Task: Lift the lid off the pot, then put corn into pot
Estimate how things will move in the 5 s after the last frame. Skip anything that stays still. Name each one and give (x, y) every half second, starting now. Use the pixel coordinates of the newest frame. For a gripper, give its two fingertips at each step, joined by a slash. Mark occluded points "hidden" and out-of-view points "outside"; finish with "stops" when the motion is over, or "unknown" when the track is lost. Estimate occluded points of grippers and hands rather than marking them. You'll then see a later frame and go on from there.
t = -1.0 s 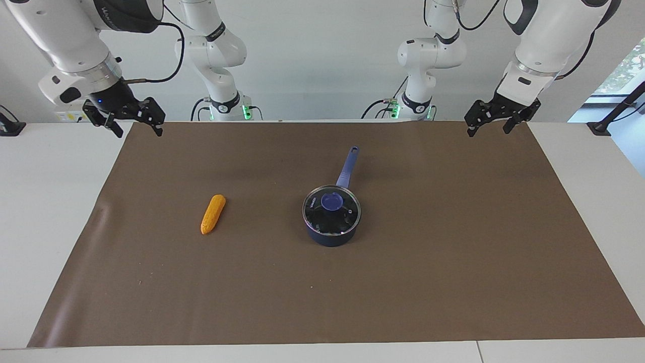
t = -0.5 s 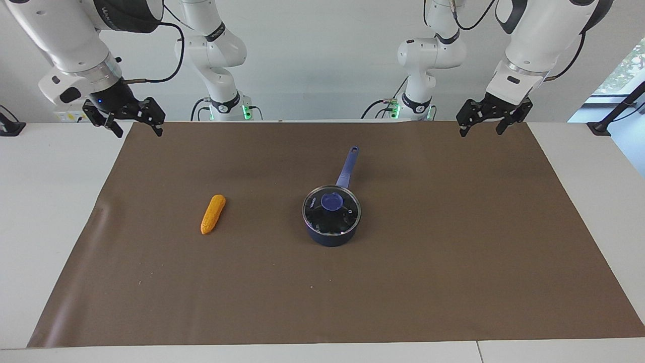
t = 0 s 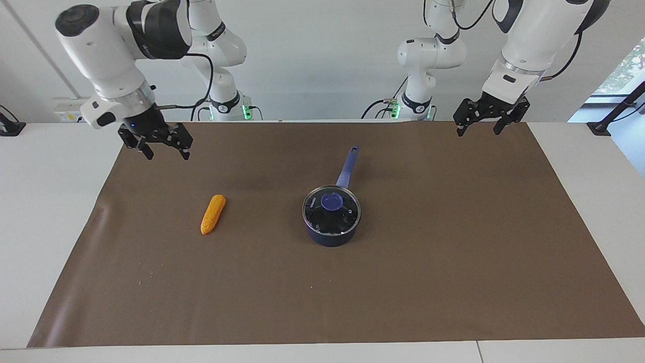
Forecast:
yellow corn cob: (213, 214) (213, 214) (213, 214) (213, 214) (212, 215) (212, 213) (211, 211) (214, 210) (215, 210) (236, 207) (272, 203)
glass lid with blue knob: (332, 209) (332, 209) (332, 209) (332, 209) (332, 209) (332, 209) (332, 209) (332, 209) (332, 209) (346, 198) (406, 195)
robot's left gripper: (463, 133)/(497, 131) (437, 133)/(470, 133) (356, 168)/(387, 166) (329, 191)/(360, 189) (318, 200)/(348, 198) (316, 203)/(345, 200) (317, 205)/(343, 202) (321, 207)/(342, 203) (321, 206)/(342, 203) (325, 193)/(347, 190) (395, 183)/(418, 181)
robot's right gripper: (150, 156)/(183, 156) (182, 189)/(212, 189) (194, 200)/(222, 200) (203, 205)/(230, 205) (209, 209)/(224, 209) (209, 205)/(221, 205) (206, 200)/(219, 200) (211, 200)/(223, 199) (211, 200)/(223, 199) (222, 199)/(234, 199) (272, 191)/(285, 191)

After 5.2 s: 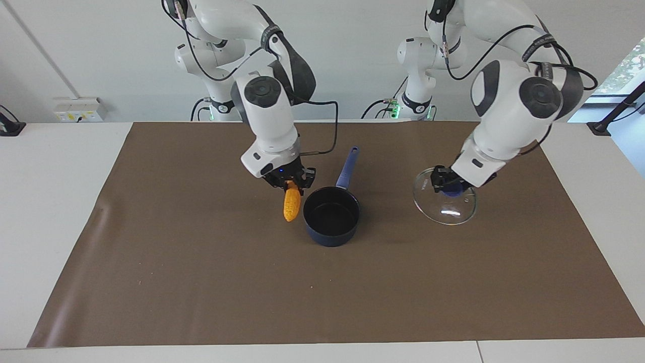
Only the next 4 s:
yellow corn cob: (291, 202) (327, 209) (338, 216) (341, 219) stops
glass lid with blue knob: (444, 196) (479, 207) (475, 207) stops
robot's left gripper: (439, 189)/(462, 189) (477, 201)/(498, 202) (471, 201)/(490, 204) (470, 197)/(490, 200) (477, 197)/(505, 200) (488, 176)/(520, 176) (473, 143)/(505, 142) (480, 132)/(513, 131) (481, 134)/(514, 134)
robot's right gripper: (289, 193)/(302, 193) (323, 202)/(335, 203) (322, 203)/(341, 203) (253, 188)/(287, 190) (154, 141)/(193, 142) (125, 132)/(164, 131) (113, 129)/(150, 130) (109, 130)/(146, 131) (112, 137)/(148, 139)

